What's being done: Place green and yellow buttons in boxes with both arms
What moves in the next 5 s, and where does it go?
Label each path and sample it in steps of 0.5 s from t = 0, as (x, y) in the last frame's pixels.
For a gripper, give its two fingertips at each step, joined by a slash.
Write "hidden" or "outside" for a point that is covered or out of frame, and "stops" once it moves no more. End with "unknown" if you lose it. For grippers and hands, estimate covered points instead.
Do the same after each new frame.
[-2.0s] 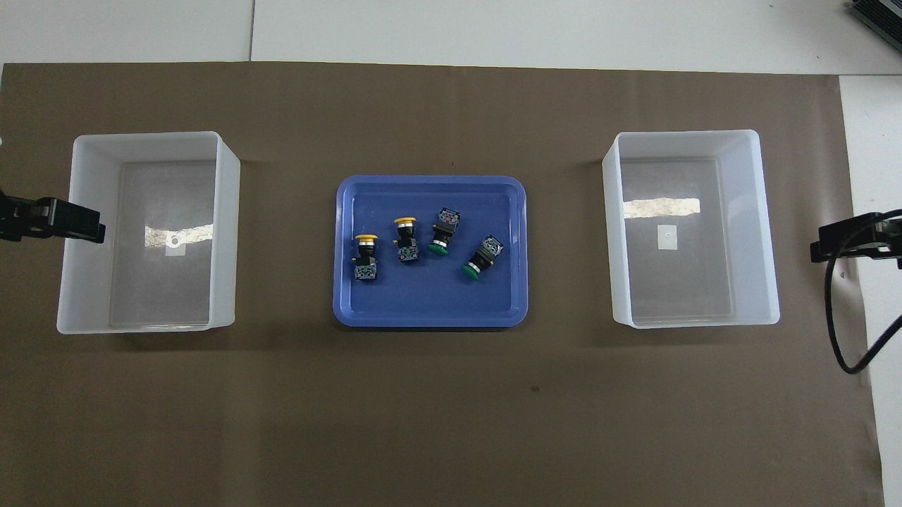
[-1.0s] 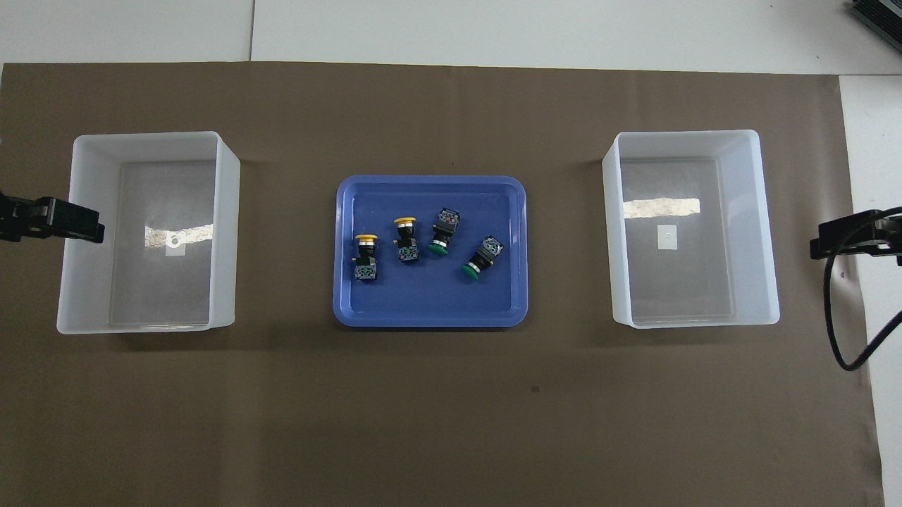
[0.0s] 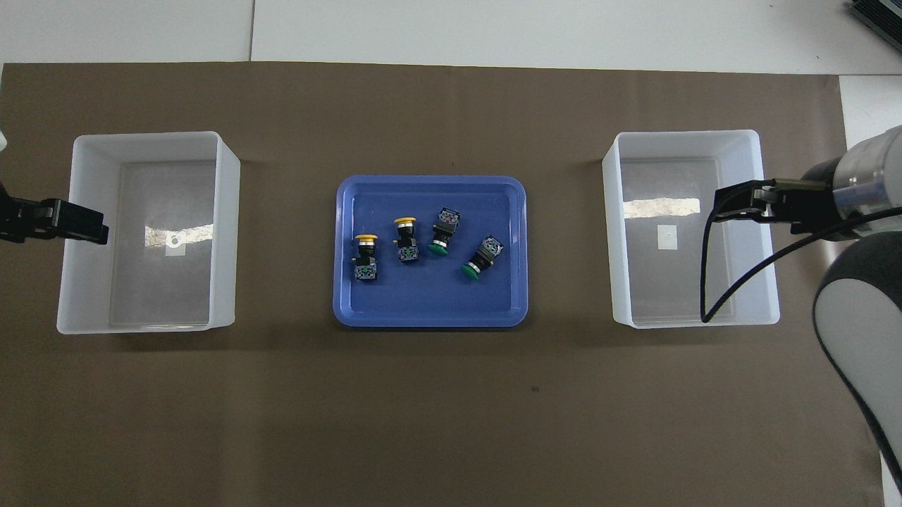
yellow push button: (365, 258) (365, 258) (365, 258) (365, 258) (365, 258) hidden hidden hidden hidden (368, 245) (269, 207)
green push button: (483, 258) (483, 258) (483, 258) (483, 258) (483, 258) (483, 258) (495, 239) (594, 218) (645, 211) (694, 212) (683, 213)
robot's left gripper: (106, 237)/(27, 235) (186, 234)/(113, 226) (275, 249)/(210, 243) (342, 245)/(285, 242) (373, 251)/(320, 250) (391, 260)/(350, 262) (388, 265)/(350, 268) (388, 265)/(353, 271) (382, 264)/(361, 268) (346, 241)/(323, 246) (213, 202)/(189, 206)
robot's right gripper: (690, 212)/(627, 195) (558, 225)/(507, 201) (514, 253)/(471, 225) (507, 262)/(469, 230) (504, 269)/(468, 237) (495, 265)/(478, 250) (516, 243)/(498, 228) (629, 215)/(605, 205) (713, 202)/(689, 202) (704, 207)/(682, 208) (688, 207)/(667, 208)

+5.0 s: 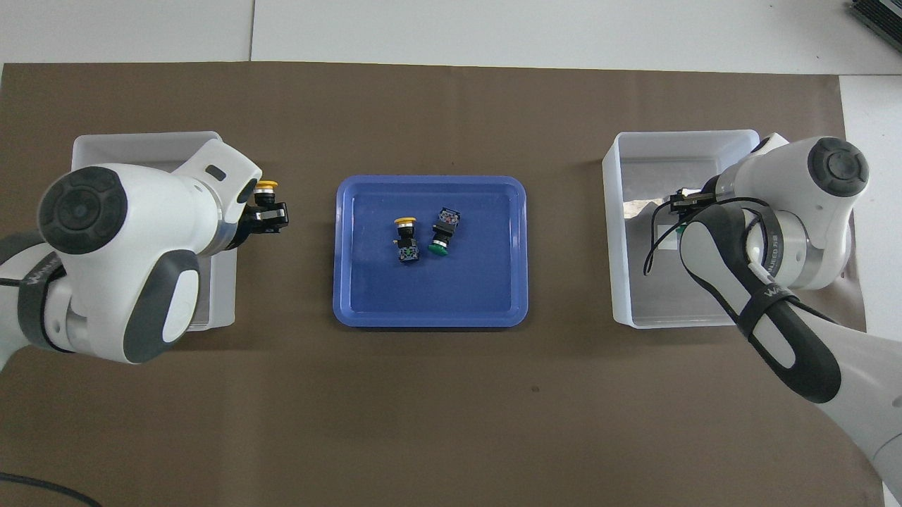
yellow push button: (265, 206) (154, 177) (155, 175) (166, 170) (170, 173) (182, 192) (182, 192) hidden (182, 192) stops
green push button: (444, 231) (444, 231) (444, 231) (444, 231) (444, 231) (444, 231) (449, 228) (494, 212) (632, 198) (683, 215) (676, 251)
robot's left gripper: (208, 200)/(184, 204) (155, 189)/(130, 192) (168, 178)/(146, 180) (171, 180)/(149, 183) (178, 166)/(143, 170) (168, 155)/(114, 160) (181, 166)/(120, 168) (277, 188)/(217, 184) (377, 231)/(321, 228) (417, 243)/(368, 246) (423, 246)/(379, 249)
robot's right gripper: (688, 207)/(667, 207) (709, 195)/(660, 193) (632, 207)/(580, 192) (530, 231)/(484, 206) (484, 225)/(441, 200) (468, 240)/(424, 219) (466, 240)/(436, 225) (503, 213)/(483, 202) (645, 184)/(621, 179) (689, 222)/(667, 223) (678, 252)/(657, 253)

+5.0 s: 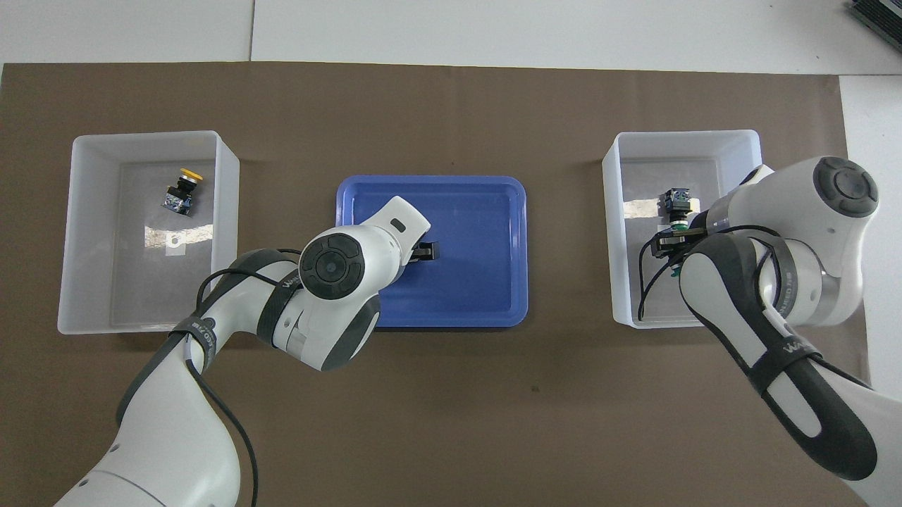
yellow push button: hidden hidden hidden (208, 168) (169, 161) (143, 161) (151, 172) (155, 175) (160, 178) (158, 185) (156, 186)
robot's left gripper: (423, 246)/(379, 249) (412, 245)/(391, 247) (350, 207)/(327, 211) (222, 177)/(196, 181) (149, 169)/(122, 164) (137, 166)/(112, 160) (153, 184)/(130, 176) (156, 186)/(133, 175) (166, 191)/(122, 170) (163, 200)/(112, 173) (154, 238)/(93, 223)
robot's right gripper: (678, 252)/(657, 253) (676, 254)/(654, 255) (698, 238)/(648, 241) (744, 209)/(686, 210) (821, 219)/(752, 215) (898, 225)/(819, 220) (899, 234)/(818, 234) (896, 239)/(816, 239) stops

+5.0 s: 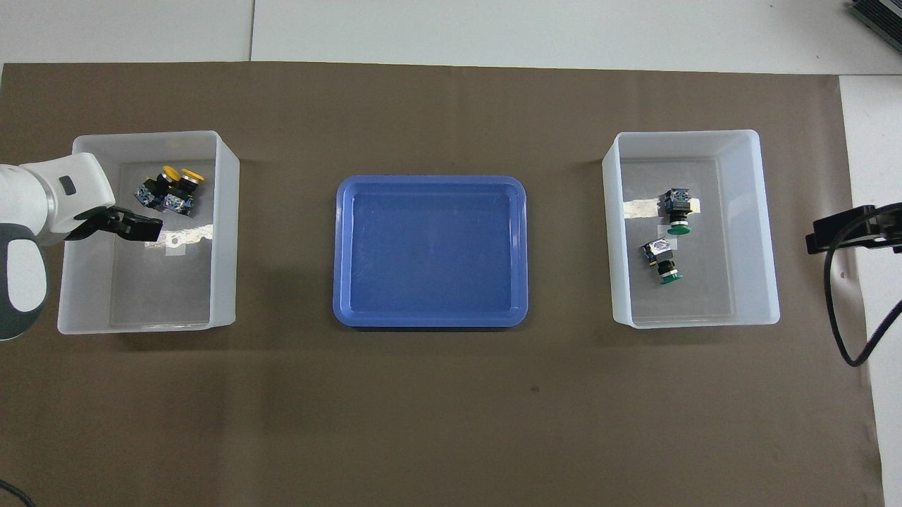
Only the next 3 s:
robot's left gripper: (155, 240)/(93, 225) (171, 249)/(100, 251) (137, 212)/(58, 212) (118, 238)/(36, 239) (95, 240)/(11, 249) (91, 246)/(8, 256) (98, 247)/(17, 254)

